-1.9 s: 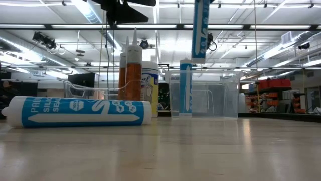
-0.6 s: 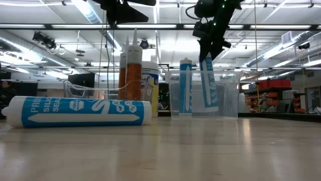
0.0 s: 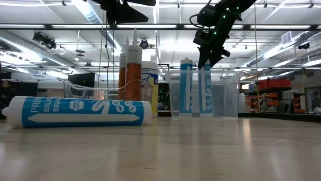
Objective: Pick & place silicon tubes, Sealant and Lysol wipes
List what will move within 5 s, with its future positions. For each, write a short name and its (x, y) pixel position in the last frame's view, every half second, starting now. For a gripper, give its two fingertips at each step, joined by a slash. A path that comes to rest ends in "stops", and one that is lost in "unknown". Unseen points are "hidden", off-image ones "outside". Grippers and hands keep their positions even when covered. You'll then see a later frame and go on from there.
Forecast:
blue and white silicone sealant tube: (79, 112) (79, 112) (79, 112) (79, 112) (79, 112) (79, 112) (79, 112) (79, 112) (82, 112) (117, 113) (113, 113)
robot's left gripper: (148, 19)/(155, 3) (148, 19)/(155, 3) (148, 19)/(155, 4) (148, 18)/(155, 1) (140, 6)/outside (135, 6)/outside (134, 8)/outside (134, 8)/outside (134, 9)/outside (133, 10)/outside (133, 11)/outside
robot's right gripper: (200, 68)/(206, 70) (200, 65)/(210, 68) (203, 33)/(211, 39) outside/(195, 1) (173, 10)/(171, 21) (141, 56)/(139, 61) (135, 85)/(132, 83) (123, 114)/(121, 110) (132, 127)/(130, 125) (187, 136)/(178, 135) (188, 107)/(180, 107)

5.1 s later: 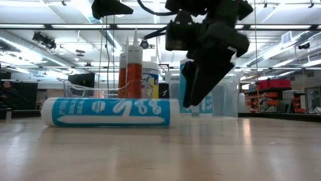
blue and white silicone sealant tube: (110, 113) (114, 113) (116, 112) (114, 105) (113, 64) (148, 0) hidden hidden hidden hidden hidden
robot's left gripper: (133, 11)/outside (133, 10)/outside (133, 10)/outside (133, 10)/outside outside outside outside outside outside outside outside
robot's right gripper: (192, 105)/(185, 107) (137, 79)/(138, 78) (139, 120)/(140, 116) (150, 127)/(150, 125) (147, 75)/(146, 80) outside/(167, 3) outside outside outside outside outside

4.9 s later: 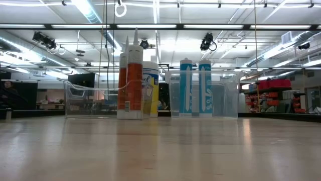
blue and white silicone sealant tube: hidden hidden hidden (139, 0) (141, 1) (143, 4) (144, 5) (146, 6) (161, 9) (183, 15) (186, 30)
robot's right gripper: outside outside outside/(172, 4) outside outside outside outside outside outside outside outside/(181, 4)

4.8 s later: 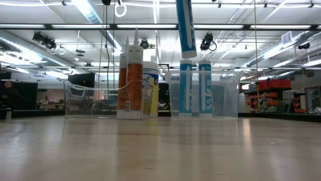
blue and white silicone sealant tube: (185, 21) (186, 43) (193, 67) (200, 82) (201, 87) stops
robot's right gripper: outside (177, 16)/(182, 20) (188, 39)/(194, 43) (192, 56)/(198, 59) (191, 61)/(197, 64) (190, 58)/(198, 62) (193, 25)/(200, 31) outside/(195, 12) outside/(199, 10) (198, 8)/(196, 27) (194, 21)/(194, 37)

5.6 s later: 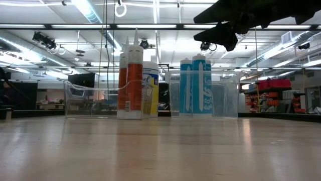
orange and white sealant tube: hidden hidden (5, 117) (23, 99) (68, 31) (78, 19) (80, 21) (94, 14) (107, 5) (113, 0) (116, 0)
robot's left gripper: outside outside outside outside (43, 45)/(7, 40) (62, 35)/(35, 27) (68, 38)/(44, 30) (81, 25)/(61, 13) (86, 22)/(64, 9) outside outside
robot's right gripper: (194, 21)/(194, 38) (194, 22)/(194, 39) (194, 22)/(194, 39) (202, 11)/(195, 34) outside/(177, 26) outside/(137, 33) outside/(127, 44) (122, 8)/(123, 41) (123, 18)/(124, 42) outside/(118, 28) outside/(115, 25)

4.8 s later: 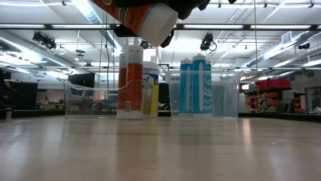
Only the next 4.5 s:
orange and white sealant tube: (114, 0) (117, 0) hidden hidden hidden hidden hidden hidden hidden (132, 0)
robot's right gripper: (116, 1)/(117, 28) outside/(116, 28) outside outside outside outside outside outside outside outside/(132, 2)

